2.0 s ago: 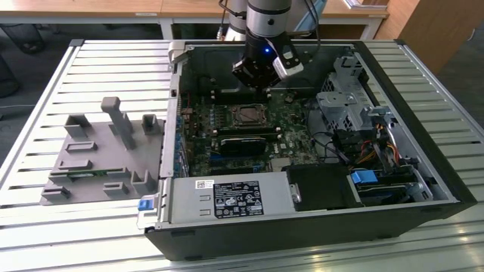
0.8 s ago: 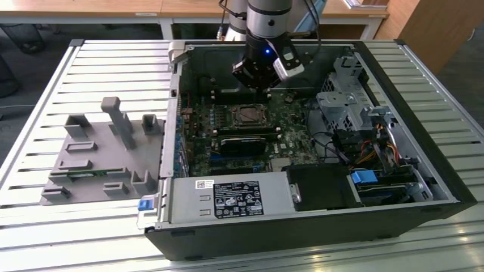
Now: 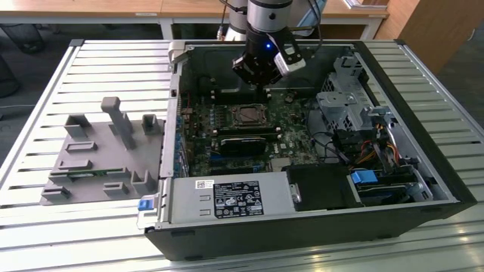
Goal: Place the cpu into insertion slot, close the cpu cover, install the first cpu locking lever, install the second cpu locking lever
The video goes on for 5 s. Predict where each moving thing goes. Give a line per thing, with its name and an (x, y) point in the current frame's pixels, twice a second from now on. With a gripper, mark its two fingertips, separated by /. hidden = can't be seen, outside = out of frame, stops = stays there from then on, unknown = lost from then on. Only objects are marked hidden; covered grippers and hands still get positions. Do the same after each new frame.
gripper: (260, 106)/(260, 106) (260, 106)/(260, 106) (261, 107)/(261, 107) (261, 109)/(261, 109) (261, 111)/(261, 111) (262, 114)/(261, 114) (261, 115)/(261, 115) (261, 119)/(261, 119) (262, 121)/(261, 121) (262, 124)/(262, 124) (262, 126)/(262, 126)

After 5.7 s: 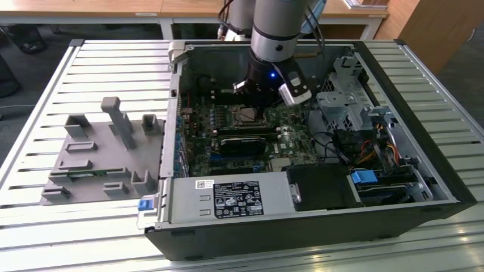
gripper: (262, 129)/(262, 129) (260, 130)/(259, 130) (254, 131)/(254, 131) (252, 132)/(251, 132) (251, 133)/(251, 133) (249, 134)/(249, 134) (246, 135)/(246, 135) (245, 135)/(245, 135) (244, 137)/(244, 137) stops

